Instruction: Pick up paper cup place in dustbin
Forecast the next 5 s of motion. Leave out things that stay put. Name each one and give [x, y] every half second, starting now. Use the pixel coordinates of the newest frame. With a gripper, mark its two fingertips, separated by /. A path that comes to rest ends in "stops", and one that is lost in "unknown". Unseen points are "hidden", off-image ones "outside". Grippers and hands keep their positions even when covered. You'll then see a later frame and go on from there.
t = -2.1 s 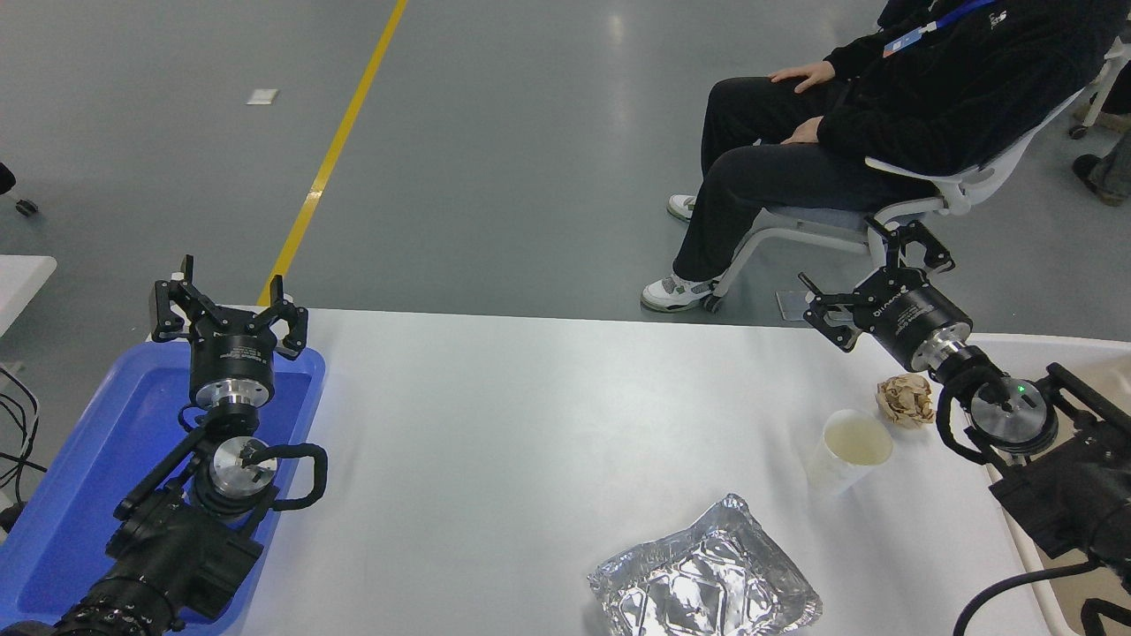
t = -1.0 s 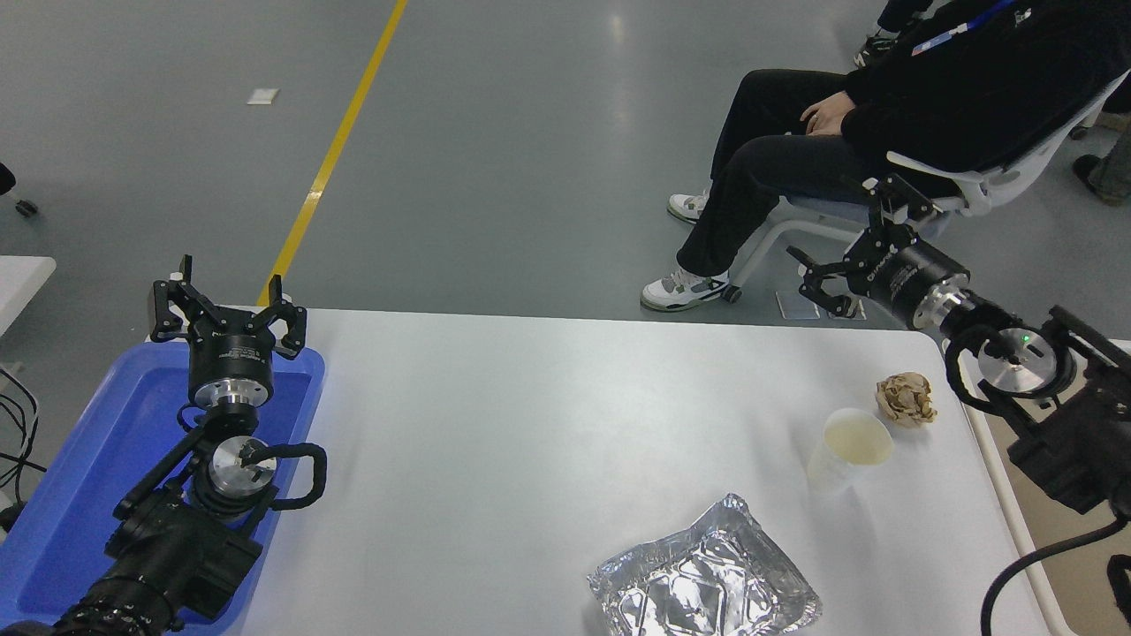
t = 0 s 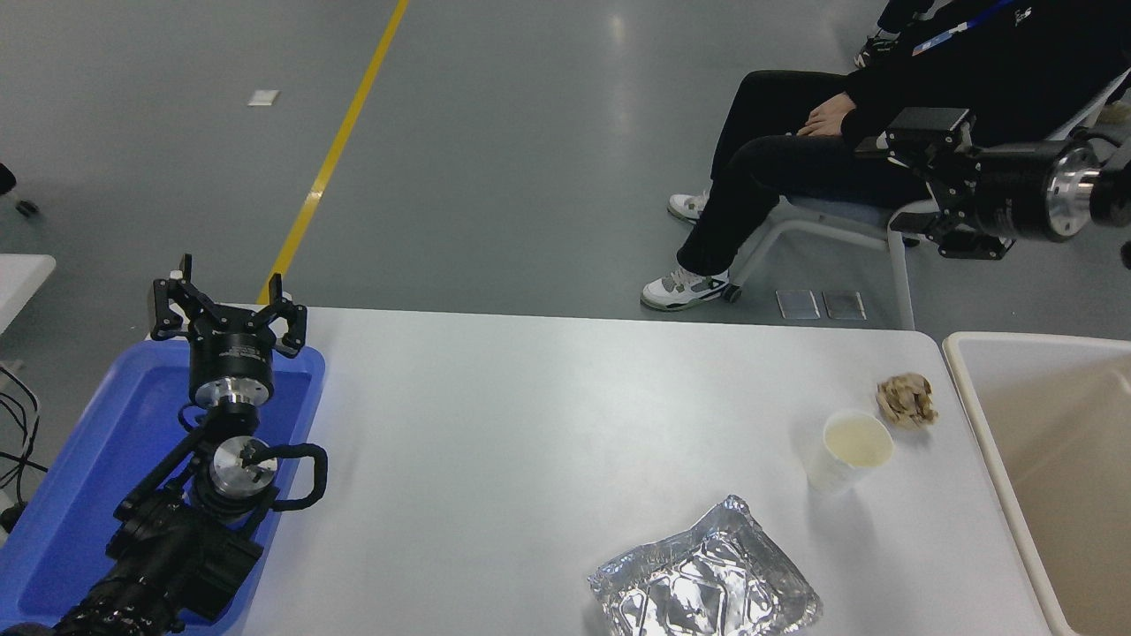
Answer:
robot's right gripper: [863, 159]/[897, 227] [876, 211]/[948, 252] [866, 297]/[959, 317] [861, 375]/[963, 384] [870, 403]/[974, 416] [901, 399]/[1000, 400] [898, 401]/[983, 396] [872, 409]/[948, 412] [860, 429]/[934, 432] [855, 443]/[927, 446] [867, 450]/[896, 451]

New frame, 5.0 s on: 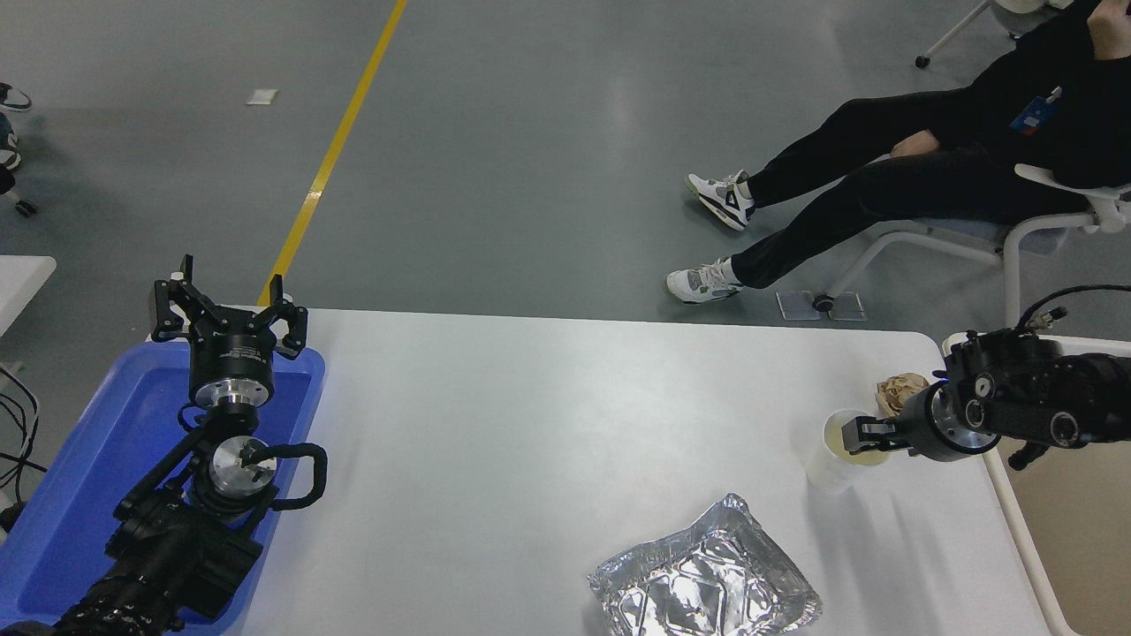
white paper cup: [848, 452] [852, 447] [854, 392] [910, 295] [986, 197] [1110, 140] hidden hidden hidden [1034, 530] hidden
robot's right gripper: [866, 449]/[897, 451] [881, 445]/[881, 445] [881, 394]/[881, 394] [943, 292]/[943, 292] [1023, 195]/[1023, 195] outside outside outside outside outside [1129, 428]/[1124, 499]

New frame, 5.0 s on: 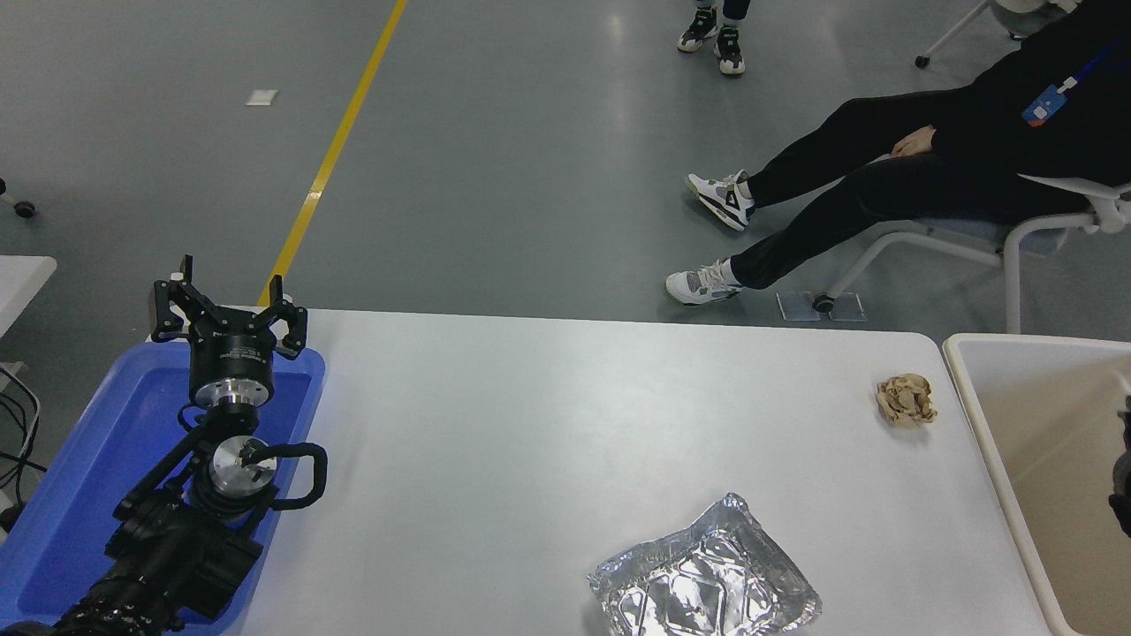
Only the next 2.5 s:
robot's right gripper: [1129, 431]/[1125, 502] [1052, 305]/[1071, 375] [974, 266]/[1026, 322] [900, 278]/[979, 301] [836, 319]/[926, 319] [767, 368]/[863, 363]

